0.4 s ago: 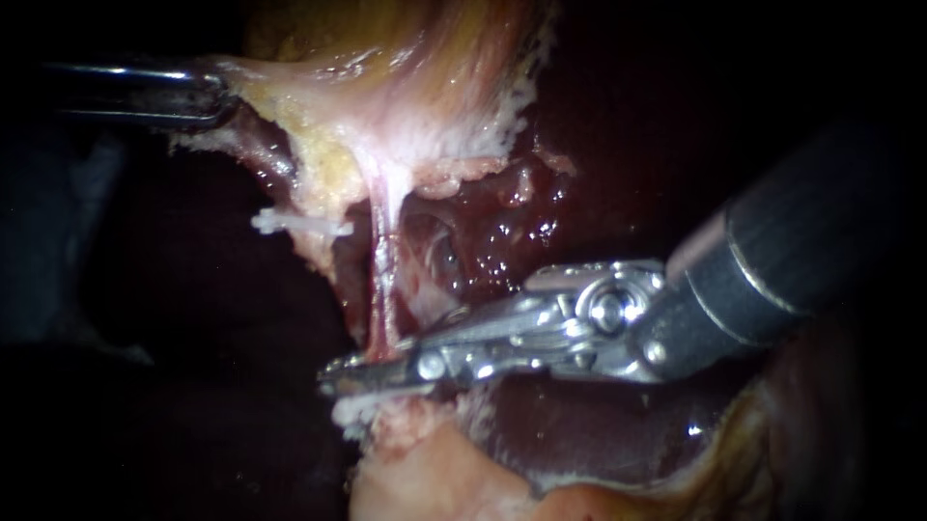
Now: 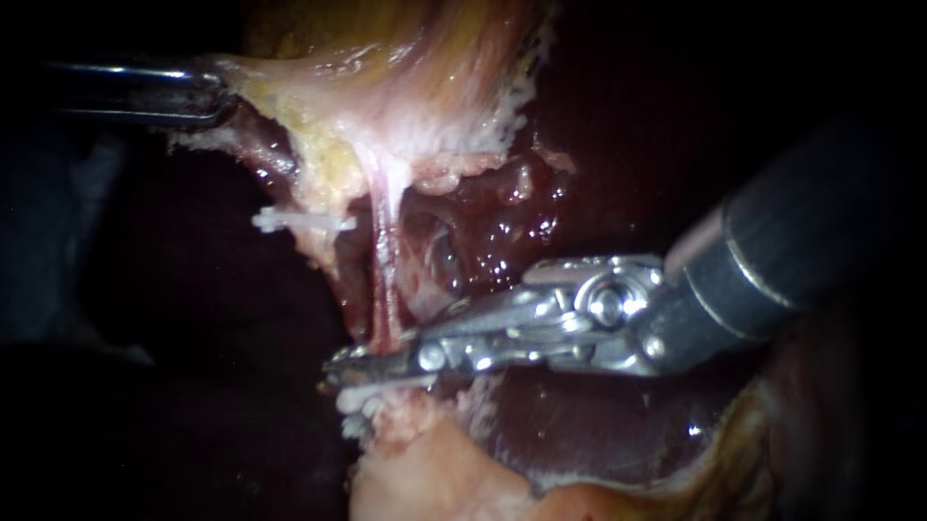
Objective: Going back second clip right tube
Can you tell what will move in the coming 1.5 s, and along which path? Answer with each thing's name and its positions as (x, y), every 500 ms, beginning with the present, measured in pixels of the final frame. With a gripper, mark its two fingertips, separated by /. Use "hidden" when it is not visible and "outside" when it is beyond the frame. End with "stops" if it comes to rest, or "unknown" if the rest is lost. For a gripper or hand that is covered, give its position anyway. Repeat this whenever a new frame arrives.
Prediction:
right gripper: (336, 356)/(327, 376) (368, 318)/(345, 388) (479, 278)/(471, 365) (531, 265)/(526, 354)

